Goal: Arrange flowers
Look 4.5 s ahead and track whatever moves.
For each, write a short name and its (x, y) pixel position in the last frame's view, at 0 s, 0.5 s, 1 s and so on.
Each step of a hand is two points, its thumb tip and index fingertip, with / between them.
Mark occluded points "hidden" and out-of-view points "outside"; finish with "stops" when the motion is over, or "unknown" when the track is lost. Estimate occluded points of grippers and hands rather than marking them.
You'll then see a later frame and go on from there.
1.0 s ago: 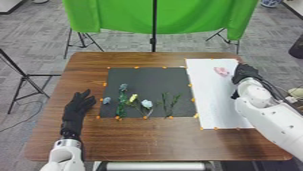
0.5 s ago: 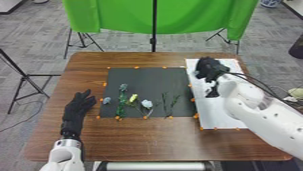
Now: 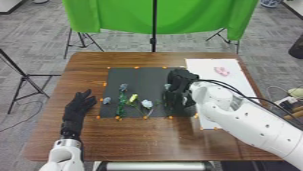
teal flower head: (169, 87) (170, 88) (170, 93) (170, 95) stops
pink flower head: (222, 72) (222, 72) hidden hidden hidden (214, 79) (197, 91) (183, 102) (180, 106) (180, 106)
left robot hand: (95, 101)/(90, 91) (96, 101)/(90, 91) (96, 101)/(90, 90) (96, 101)/(90, 90) (96, 101)/(91, 90) (96, 101)/(91, 90) (96, 101)/(91, 90) (97, 101)/(91, 90) (97, 101)/(91, 90) (95, 91)/(90, 81)
right robot hand: (169, 91)/(169, 84) (171, 92)/(168, 84) (185, 78)/(185, 65) (203, 71)/(205, 60) (217, 77)/(218, 71) (211, 83)/(211, 77) (195, 93)/(195, 87) (181, 101)/(183, 94) (176, 100)/(183, 93) (205, 78)/(212, 63)

